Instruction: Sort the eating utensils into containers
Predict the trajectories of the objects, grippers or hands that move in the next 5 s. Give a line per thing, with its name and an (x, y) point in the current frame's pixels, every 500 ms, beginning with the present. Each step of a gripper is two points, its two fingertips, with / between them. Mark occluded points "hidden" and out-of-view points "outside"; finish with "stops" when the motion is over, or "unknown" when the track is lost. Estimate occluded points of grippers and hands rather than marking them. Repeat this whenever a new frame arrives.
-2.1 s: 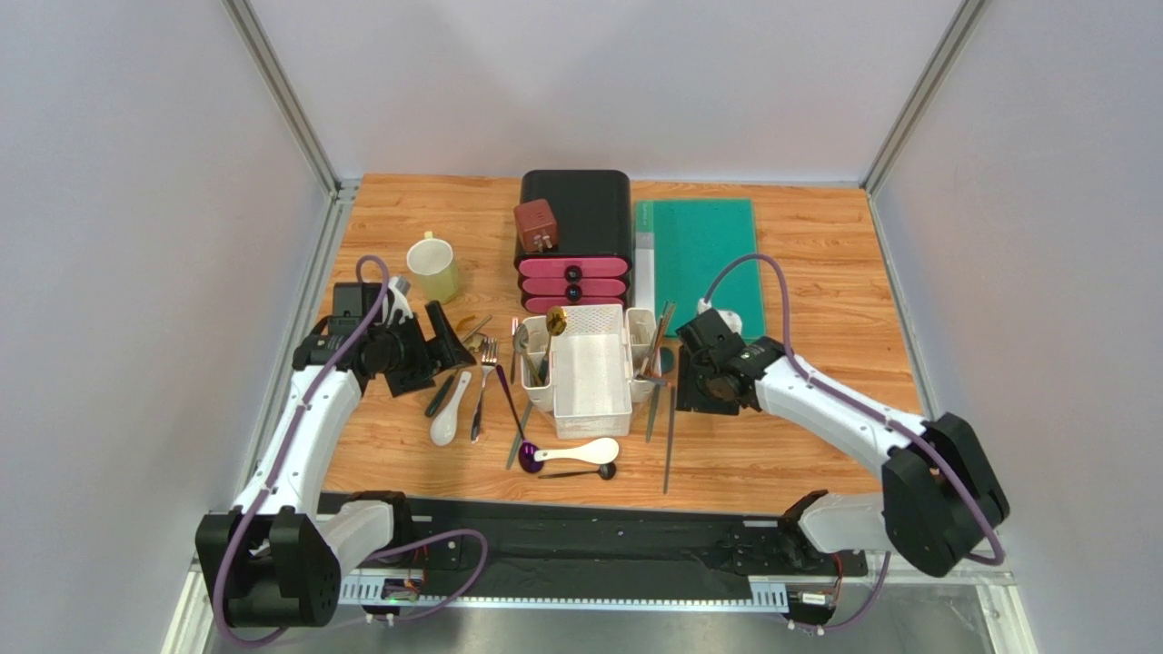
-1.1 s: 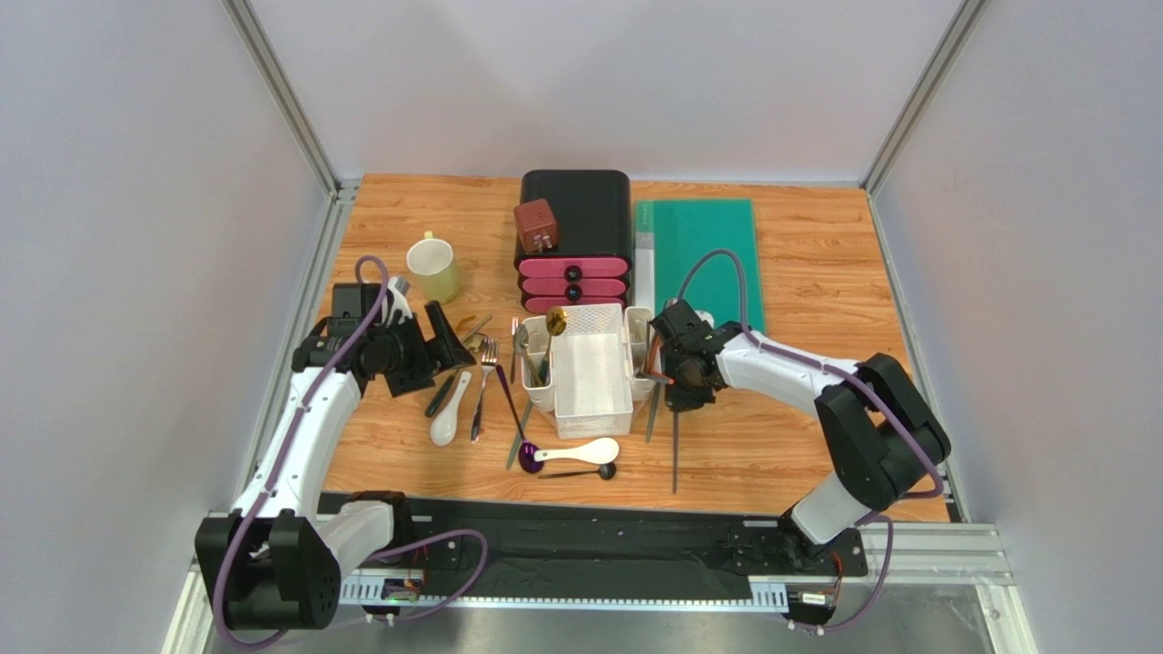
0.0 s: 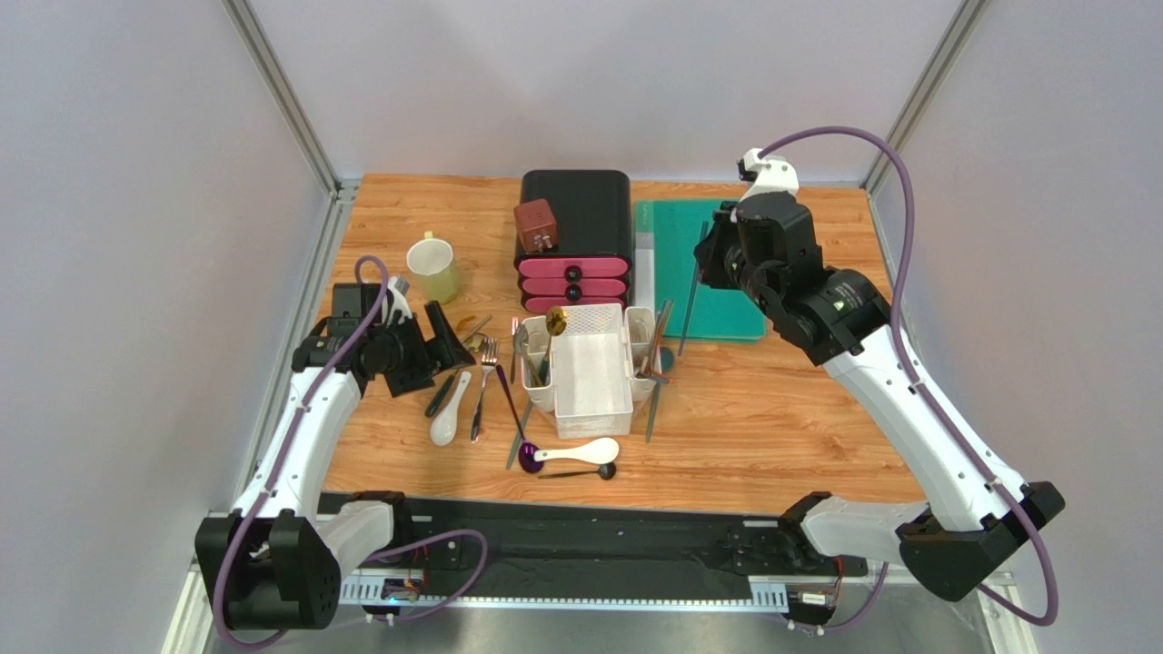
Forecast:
grey chopstick: (692, 291) (656, 307) (649, 308) (644, 317) (646, 326) stops
robot's right gripper: (702, 251)/(703, 251) (653, 276)/(653, 276) (644, 268)/(644, 268) (643, 290)/(643, 290) (641, 313)/(645, 312) (645, 321)/(670, 318) (681, 266)/(713, 268) (740, 310)/(769, 319) (723, 338)/(750, 346) stops

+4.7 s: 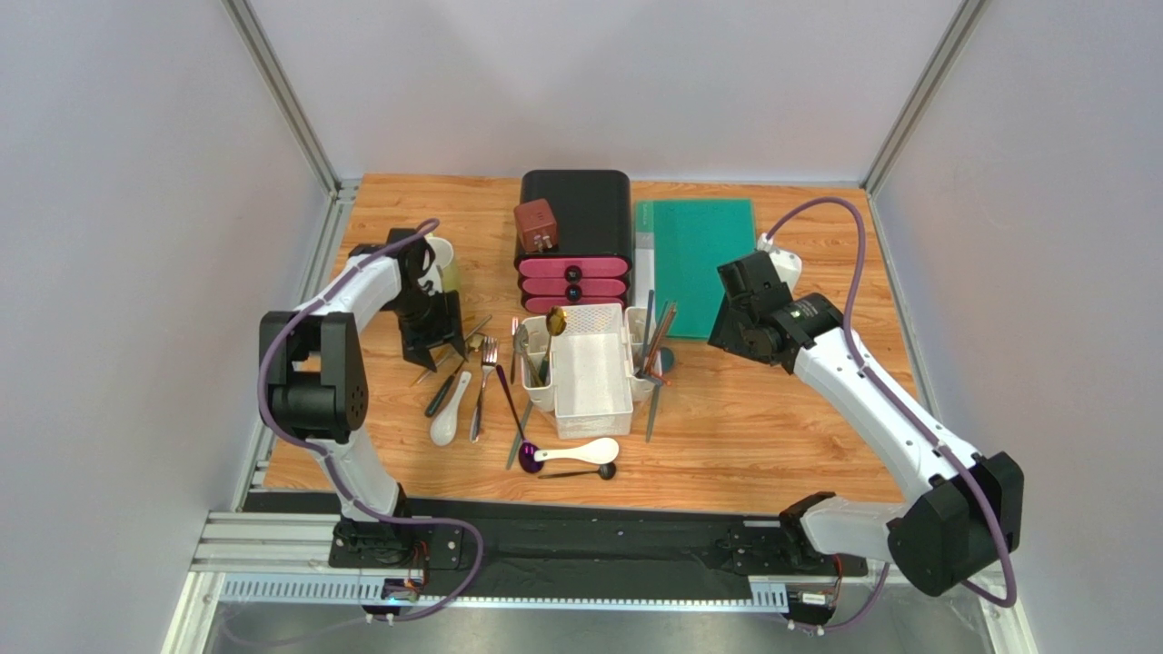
gold spoon with dark green handle: (454, 374) (458, 378) (456, 378) (453, 387) (454, 399) (455, 405) (456, 408) (456, 403) stops
white ceramic soup spoon: (449, 412) (451, 414) (447, 416) (456, 427) (462, 424) (463, 424) (464, 425) stops
thin brown chopstick: (460, 343) (453, 351) (451, 351) (440, 348) stops
robot's left gripper: (439, 369)/(468, 359) (448, 378)/(477, 371) (450, 379)/(465, 376) (455, 388)/(461, 387) (458, 374)/(463, 372) (462, 391)/(467, 390) (461, 380)/(470, 378) (459, 394)/(469, 392) (461, 371)/(471, 369) (460, 381)/(469, 379) (463, 379)/(466, 379)

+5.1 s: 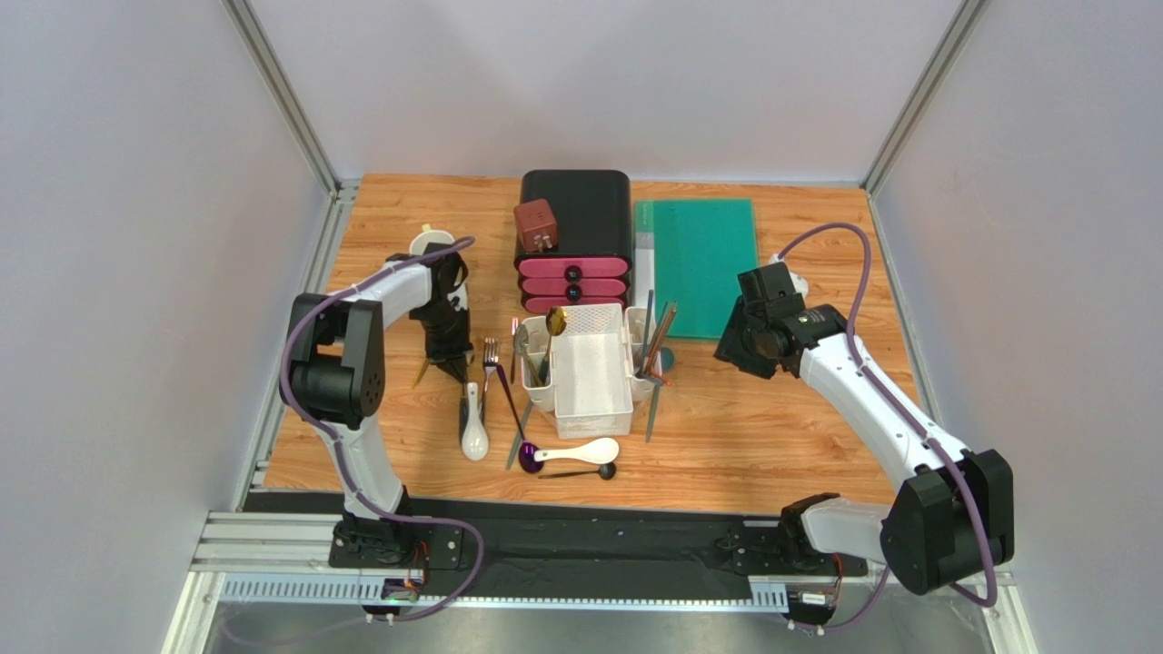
gold spoon with dark green handle: (465, 398) (460, 362) (475, 327) (508, 314) (531, 321) (532, 328) (538, 340) stops
robot's left gripper: (465, 380)/(465, 380) (460, 358)/(460, 358) (455, 292)/(455, 292) (501, 296)/(501, 296) (525, 297)/(525, 297) (530, 311)/(530, 311) (532, 328)/(532, 328) (513, 324)/(536, 327) (425, 294)/(464, 290) (419, 321)/(450, 316) (426, 323)/(454, 319)
robot's right gripper: (721, 357)/(742, 365) (720, 358)/(740, 367) (713, 351)/(732, 359) (704, 344)/(723, 352) (702, 346)/(721, 354) (700, 350)/(719, 358) (698, 351)/(716, 359) (702, 357)/(720, 365) stops

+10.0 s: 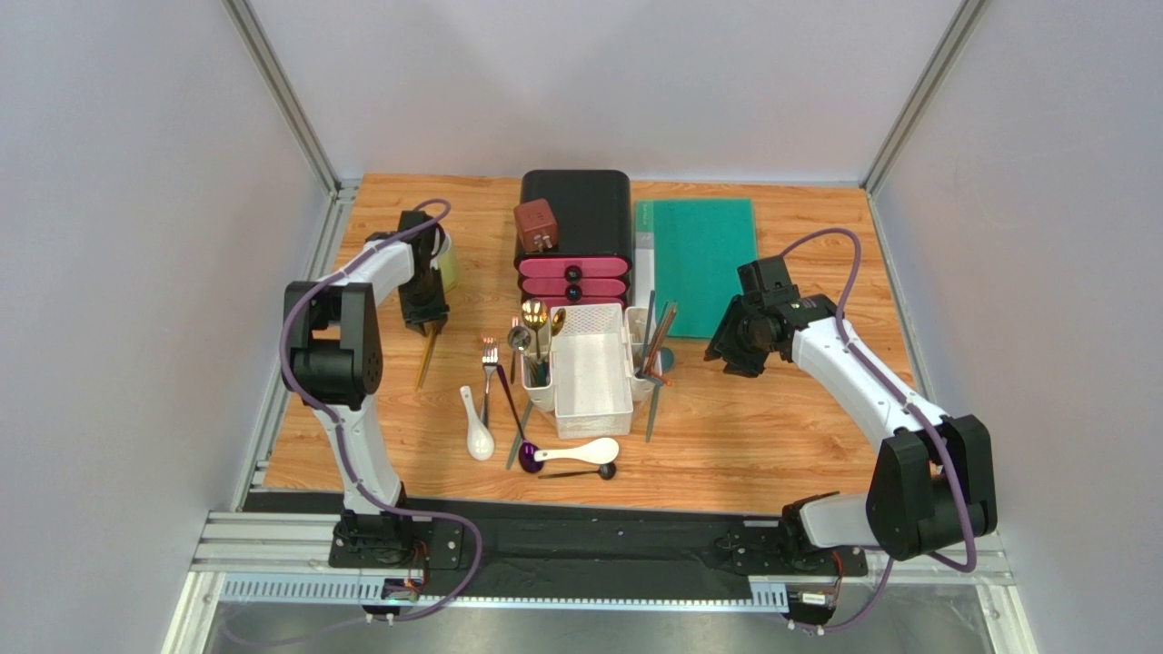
orange fork: (431, 347) (431, 347) (431, 347) (429, 347) (427, 347) (425, 347) (418, 332) (434, 297) (486, 230) (553, 240) (595, 266)
thin brown chopstick: (433, 345) (433, 345) (433, 345) (433, 345) (436, 342) (462, 329) (475, 332) stops
robot's left gripper: (426, 333)/(438, 330) (424, 332)/(437, 329) (422, 331)/(433, 328) (422, 333)/(431, 331) (427, 333)/(428, 333) (426, 332)/(426, 332) (418, 313)/(418, 313) (428, 284)/(428, 284) (478, 213)/(478, 213) (552, 217)/(552, 217) (601, 249)/(601, 249)

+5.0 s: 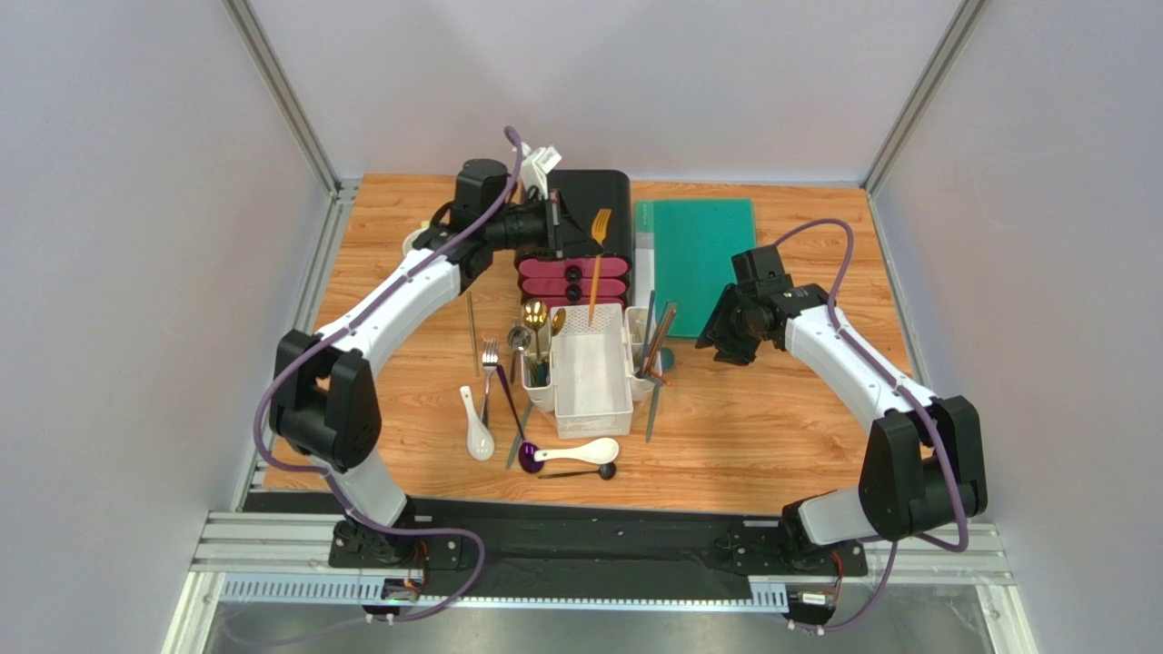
orange fork: (596, 267) (637, 262) (649, 283) (656, 271) (659, 271) (653, 303) (647, 302) (649, 318) stops
robot's left gripper: (604, 249)/(604, 249) (647, 251)/(647, 251) (662, 271)/(662, 271) (668, 259)/(668, 259) (669, 259)/(669, 259) (658, 289)/(658, 289) (650, 291)/(650, 291) (637, 301)/(645, 306) (607, 284)/(621, 290) (458, 304)/(483, 302) (472, 384)/(495, 381)
robot's right gripper: (699, 345)/(716, 355) (700, 346)/(716, 356) (700, 351)/(716, 361) (699, 353)/(716, 362) (699, 353)/(716, 363) (698, 356)/(715, 365) (696, 356)/(713, 365) (690, 356)/(707, 366) (690, 357)/(708, 367) (688, 361)/(714, 376) (691, 366)/(715, 380)

